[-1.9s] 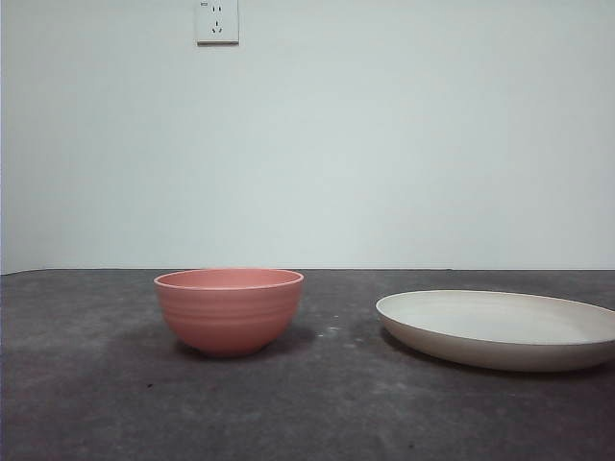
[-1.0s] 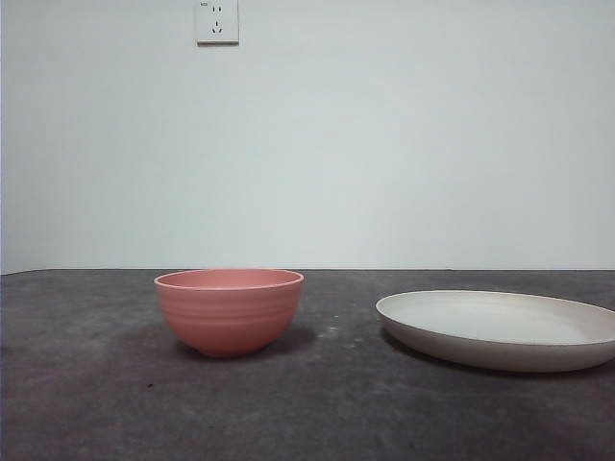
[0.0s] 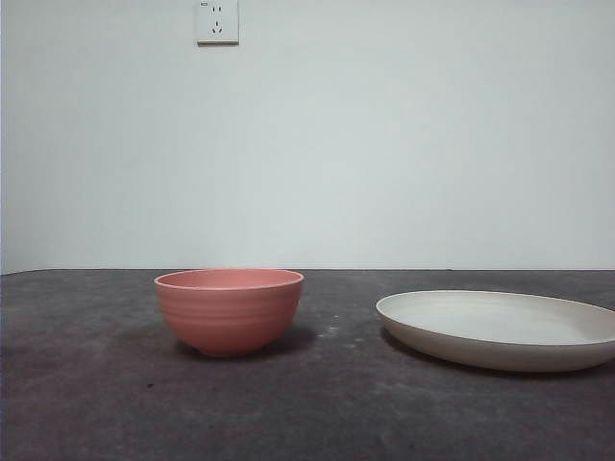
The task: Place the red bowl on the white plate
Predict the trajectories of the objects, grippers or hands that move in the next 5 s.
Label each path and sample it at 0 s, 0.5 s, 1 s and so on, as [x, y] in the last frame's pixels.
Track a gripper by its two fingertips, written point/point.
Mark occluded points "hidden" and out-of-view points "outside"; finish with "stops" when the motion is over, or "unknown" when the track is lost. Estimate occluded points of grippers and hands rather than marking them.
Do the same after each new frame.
red bowl: [229, 311] [229, 311] [229, 311] [229, 311] [229, 311] [229, 311] [229, 311] [229, 310] [237, 285] [295, 157] [377, 135]
left gripper: outside outside outside [17, 46]/[91, 0] [96, 139]/[167, 106] [138, 231]/[208, 215] [148, 290]/[216, 281] [173, 296]/[191, 291] [177, 270]/[191, 267] [229, 154]/[240, 146] [310, 144]/[320, 134]

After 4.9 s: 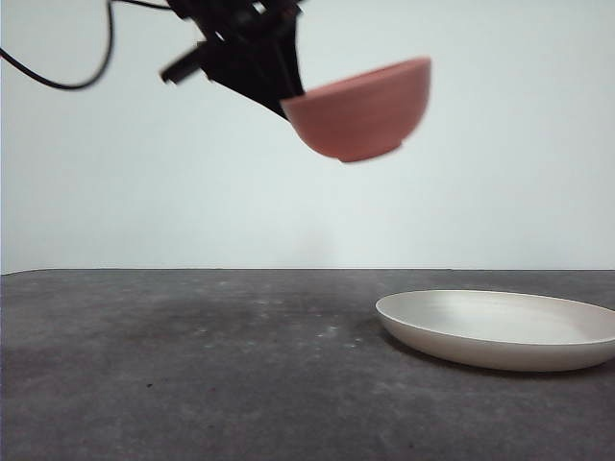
red bowl: [358, 109] [426, 200] [479, 274] [484, 285] [487, 296] [493, 304] stops
left gripper: [291, 121]/[301, 109] [357, 203]/[367, 196] [408, 274]/[420, 269] [412, 286]/[423, 281] [413, 295]/[430, 289] [401, 267]/[449, 255] [373, 143]/[424, 125] [308, 38]/[366, 12] outside [124, 24]/[169, 0] [126, 36]/[171, 0]

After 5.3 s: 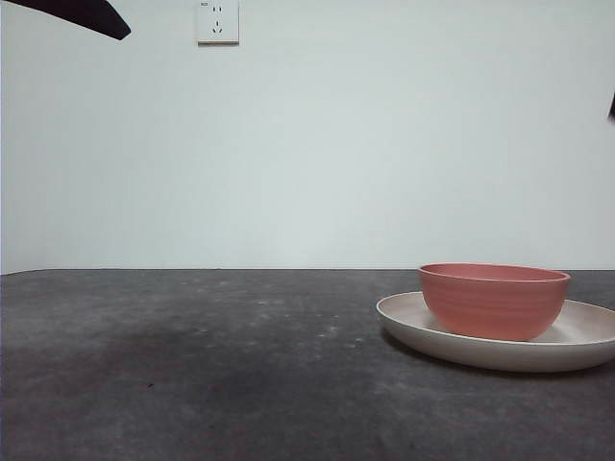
red bowl: [493, 304] [493, 304] [493, 304] [492, 302] [475, 267] [407, 221] [332, 265] [318, 297] [323, 304] stops
white plate: [502, 330] [502, 330] [502, 330] [502, 328] [479, 294] [393, 247] [309, 289] [296, 321] [303, 329] stops
left gripper: [126, 36]/[171, 0] [126, 36]/[171, 0] [126, 36]/[171, 0] [125, 37]/[170, 0] [125, 37]/[170, 0] [124, 37]/[169, 0] [122, 39]/[167, 0] [119, 41]/[165, 0] [117, 43]/[163, 0] stops
right gripper: [610, 118]/[613, 139] [595, 234]/[613, 253] [589, 294]/[613, 311] [595, 318]/[613, 327] [572, 293]/[590, 299] [486, 251]/[501, 255] [407, 285]/[419, 288] [390, 307]/[417, 316] [411, 201]/[461, 224] [458, 83]/[504, 119] [499, 62]/[540, 114]

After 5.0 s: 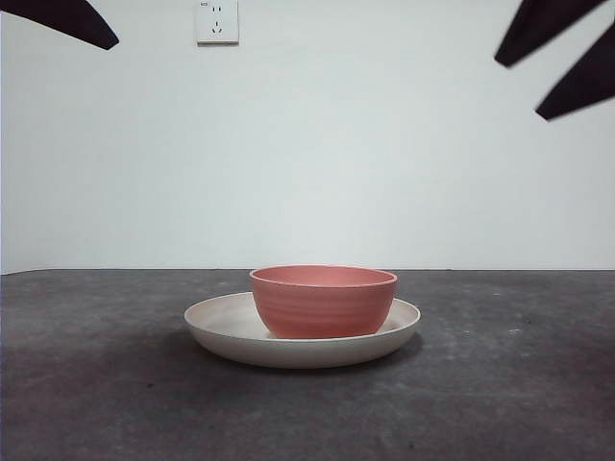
left gripper: [114, 44]/[161, 0] [115, 44]/[161, 0] [131, 16]/[140, 5] [131, 16]/[140, 5] outside outside outside outside outside outside outside
right gripper: [501, 61]/[542, 114] [493, 51]/[534, 104] [511, 74]/[521, 85] [511, 74]/[521, 85] [511, 74]/[521, 85] [511, 74]/[521, 85] [511, 74]/[521, 85] [511, 74]/[521, 85] [511, 74]/[521, 85] [511, 74]/[521, 85] [523, 60]/[532, 71]

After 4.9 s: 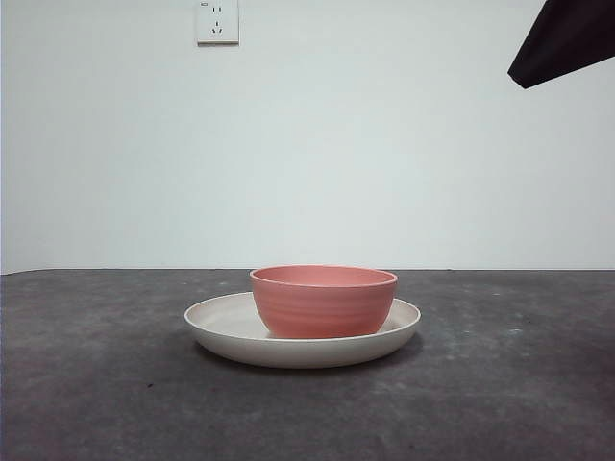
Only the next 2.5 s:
right gripper: [511, 74]/[521, 85] [568, 7]/[577, 17] outside outside outside outside

